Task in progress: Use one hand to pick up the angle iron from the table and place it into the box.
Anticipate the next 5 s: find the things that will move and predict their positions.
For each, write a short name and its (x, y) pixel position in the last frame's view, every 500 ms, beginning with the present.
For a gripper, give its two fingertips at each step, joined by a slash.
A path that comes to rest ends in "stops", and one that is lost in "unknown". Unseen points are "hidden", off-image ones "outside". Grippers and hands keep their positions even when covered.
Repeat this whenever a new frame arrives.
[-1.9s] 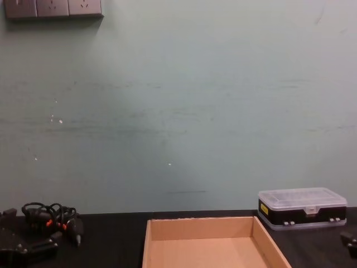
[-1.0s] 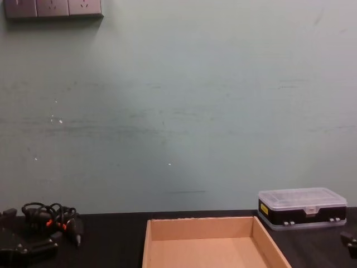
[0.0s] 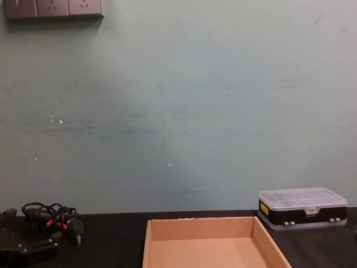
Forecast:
silver angle bracket: hidden hidden hidden hidden hidden hidden hidden (283, 240) (262, 231) (241, 236) (229, 254)
robot's right gripper: outside outside outside outside outside outside outside (316, 264)/(319, 259) (260, 222)/(262, 219) (238, 223)/(241, 220) (235, 225)/(243, 217)

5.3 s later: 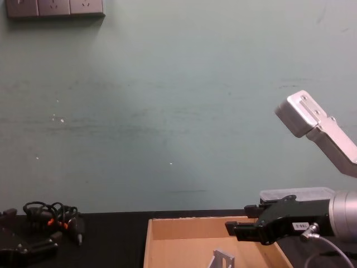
robot's right gripper: (230, 228)/(246, 213) (233, 232)/(262, 206) (250, 234)/(280, 206) (268, 256)/(297, 222) outside/(295, 257) outside outside outside outside outside outside

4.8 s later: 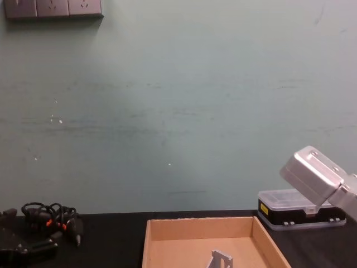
silver angle bracket: hidden hidden hidden hidden (243, 225) (248, 214) (240, 228) (233, 241) (230, 246) stops
robot's right gripper: outside outside outside outside (236, 217)/(239, 214) (243, 206)/(246, 204) (238, 215)/(242, 212) (232, 217)/(244, 208) (224, 222)/(252, 203) (230, 221)/(263, 198) (268, 244)/(297, 210)

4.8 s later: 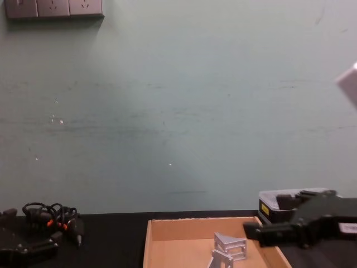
robot's right gripper: (248, 231)/(279, 203) outside/(321, 229) outside outside outside outside outside outside outside outside outside

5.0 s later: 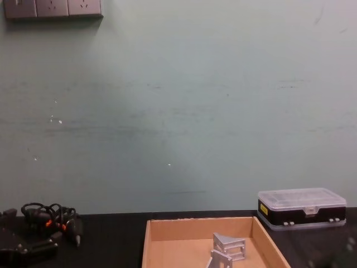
silver angle bracket: hidden hidden (211, 220) (212, 228) (220, 257) stops
robot's right gripper: outside (240, 228)/(242, 226) (224, 219)/(227, 216) (221, 219)/(227, 213) (212, 225)/(232, 209) (208, 230)/(238, 205) (230, 216)/(265, 191) (258, 214)/(302, 188) stops

